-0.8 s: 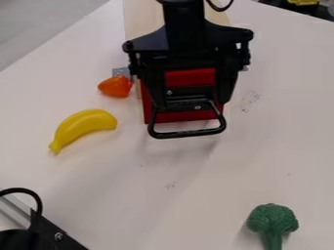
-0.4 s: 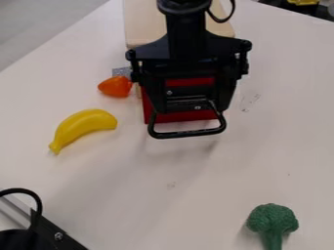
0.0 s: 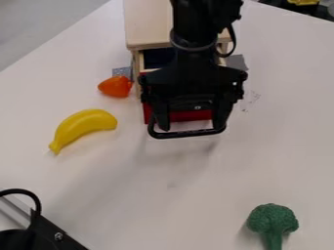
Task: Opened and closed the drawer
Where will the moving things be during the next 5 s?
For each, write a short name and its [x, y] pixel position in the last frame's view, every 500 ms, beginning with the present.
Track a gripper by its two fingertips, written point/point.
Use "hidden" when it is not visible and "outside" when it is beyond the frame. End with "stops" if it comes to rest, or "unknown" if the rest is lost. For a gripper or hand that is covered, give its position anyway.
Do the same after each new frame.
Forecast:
red drawer with black handle: [183, 92] [183, 92] [183, 92] [182, 87] [181, 81] [181, 77] stops
black robot gripper: [165, 130]/[218, 130] [155, 121]/[204, 114] [142, 113]/[188, 102] [140, 105]/[184, 95] [141, 98]/[182, 88] [140, 91]/[181, 81] [140, 89]/[180, 79] [144, 86]/[185, 74] [150, 80]/[193, 65] [152, 76]/[201, 66] [142, 84]/[200, 82]

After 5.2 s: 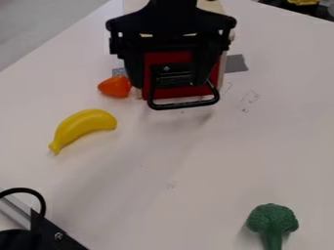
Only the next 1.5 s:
black robot gripper: [139, 88]/[198, 86] [144, 67]/[207, 64] [145, 48]/[210, 40] [141, 47]/[207, 38]

